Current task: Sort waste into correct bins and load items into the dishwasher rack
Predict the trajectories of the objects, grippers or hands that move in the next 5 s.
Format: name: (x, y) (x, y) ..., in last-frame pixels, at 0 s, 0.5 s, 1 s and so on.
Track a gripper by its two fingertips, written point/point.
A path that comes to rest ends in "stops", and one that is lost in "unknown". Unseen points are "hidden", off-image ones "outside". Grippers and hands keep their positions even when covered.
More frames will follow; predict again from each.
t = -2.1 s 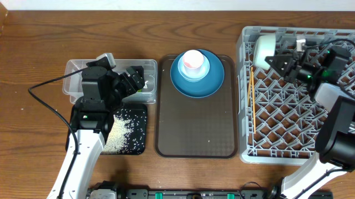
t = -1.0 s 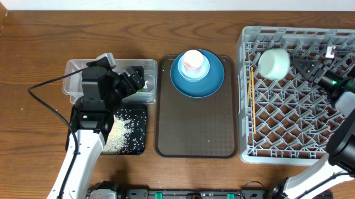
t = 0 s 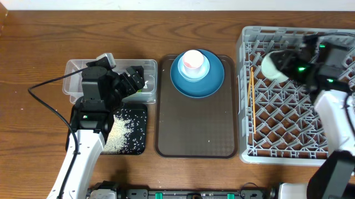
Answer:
pale green bowl: (278, 66) (277, 63) (275, 59) (275, 59) (276, 59) stops
robot's right gripper: (270, 57)/(271, 58) (283, 70)/(283, 70) (292, 63)/(292, 63) (283, 48)/(283, 48) (274, 57)/(274, 57) (291, 53)/(291, 53) (252, 75)/(260, 75) (241, 83)/(248, 83) (244, 85)/(246, 85) stops

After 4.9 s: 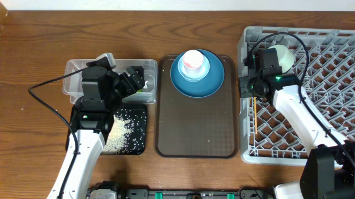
robot's left gripper: (123, 76)/(142, 68) (123, 76)/(142, 68) (123, 76)/(142, 68) (123, 76)/(142, 68) (123, 76)/(142, 68) (137, 77)/(145, 74) (161, 60)/(170, 58) (184, 61)/(192, 59) (184, 61)/(193, 60) (180, 64)/(188, 63) (181, 64)/(186, 62)
robot's right gripper: (244, 86)/(245, 86) (243, 86)/(244, 86) (240, 86)/(245, 85) (234, 76)/(244, 74) (209, 65)/(235, 59) stops

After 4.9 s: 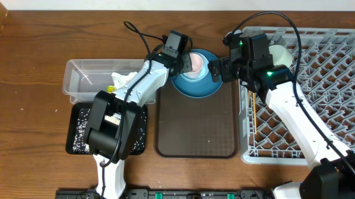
pink cup: (193, 65) (191, 61) (189, 61) (185, 73) (186, 86) (201, 89) (208, 93) (205, 92) (206, 91) (222, 94) (244, 94)
robot's left gripper: (180, 64)/(186, 62) (183, 62)/(184, 62) (186, 66)/(187, 66) (172, 79)/(172, 79) (176, 86)/(176, 86) (200, 95)/(200, 95) (204, 95)/(205, 94) (203, 97)/(204, 96) (198, 93)/(201, 90) (173, 86)/(183, 82) (156, 90)/(173, 89)
robot's right gripper: (209, 66)/(234, 59) (209, 66)/(234, 59) (209, 66)/(234, 59) (205, 71)/(230, 66) (217, 96)/(229, 84) (213, 110)/(222, 93) (211, 106)/(216, 94) (208, 104)/(212, 90) (208, 102)/(214, 90) (231, 113)/(242, 105) (258, 122)/(275, 121)

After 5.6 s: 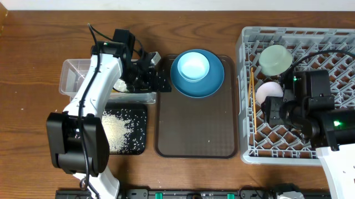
pink cup: (270, 95) (273, 91) (277, 87) (285, 92) (305, 105) (325, 92) (325, 70) (329, 33) (318, 46) (315, 50) (314, 52)
robot's right gripper: (264, 105)/(282, 107) (274, 94)/(293, 97) (277, 92)/(295, 96) (273, 100)/(290, 105) (298, 107)/(315, 116) (313, 95)/(329, 106) (314, 73)/(329, 83) (317, 40)/(332, 47) (304, 51)/(317, 58) (303, 51)/(316, 59) (306, 55)/(317, 65)

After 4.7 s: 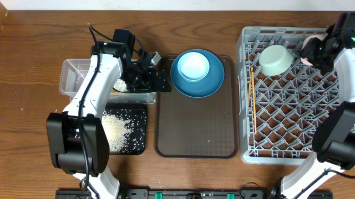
pink cup: (314, 50) (314, 53) (310, 50) (307, 56) (320, 52) (328, 50) (329, 51) (320, 49) (317, 48) stops
robot's right gripper: (303, 53)/(315, 62) (304, 53)/(313, 63) (303, 49)/(308, 62) (302, 55)/(307, 68) (319, 47)/(317, 63) (327, 44)/(323, 60) (328, 44)/(324, 60) (318, 44)/(314, 60) (315, 49)/(311, 64) (317, 33)/(310, 54) (328, 16)/(318, 35)

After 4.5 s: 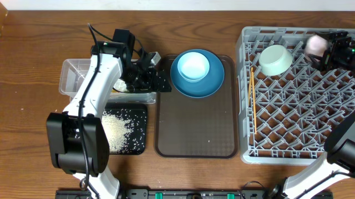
robot's right gripper: (317, 33)/(310, 54) (328, 16)/(318, 35) (328, 25)/(328, 25) (335, 41)/(335, 41) (335, 47)/(335, 47) (324, 56)/(324, 56) outside (321, 59)/(321, 59) (350, 27)/(350, 27) (345, 29)/(345, 29) (322, 47)/(322, 47)

